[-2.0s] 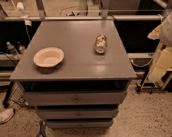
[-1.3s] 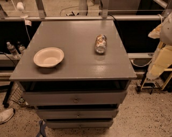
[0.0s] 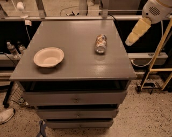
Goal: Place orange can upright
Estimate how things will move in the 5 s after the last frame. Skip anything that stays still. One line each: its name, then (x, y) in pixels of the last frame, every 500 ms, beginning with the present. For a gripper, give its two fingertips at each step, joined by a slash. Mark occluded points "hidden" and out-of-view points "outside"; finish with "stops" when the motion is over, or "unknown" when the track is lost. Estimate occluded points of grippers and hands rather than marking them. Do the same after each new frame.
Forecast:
robot gripper: (128, 44)/(144, 25) (122, 40)/(142, 24) (109, 35)/(138, 25) (97, 33)/(129, 28) (91, 35)/(122, 31) (87, 37)/(117, 34) (86, 39)/(116, 37) (86, 41)/(116, 40) (89, 43)/(113, 41) (93, 44)/(110, 42) (95, 42)/(109, 39)

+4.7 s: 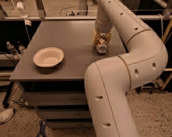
orange can: (102, 44) (103, 40) (103, 36) (103, 36) (102, 35) (103, 35) (105, 35) (107, 35) (108, 37) (109, 38) (109, 39)
robot gripper: (95, 44)/(109, 43) (95, 40)/(109, 38) (96, 36)/(108, 32) (95, 36)/(107, 31) (95, 35)/(106, 31) (95, 35)/(105, 30) (99, 36)/(106, 29) (102, 36)/(106, 29) (102, 38)/(106, 30) (103, 39)/(107, 31) (103, 40)/(107, 32)

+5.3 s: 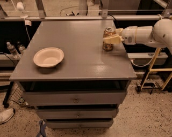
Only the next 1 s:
robot gripper: (103, 40)/(107, 32) (102, 41)/(106, 32) (100, 43)/(106, 31)

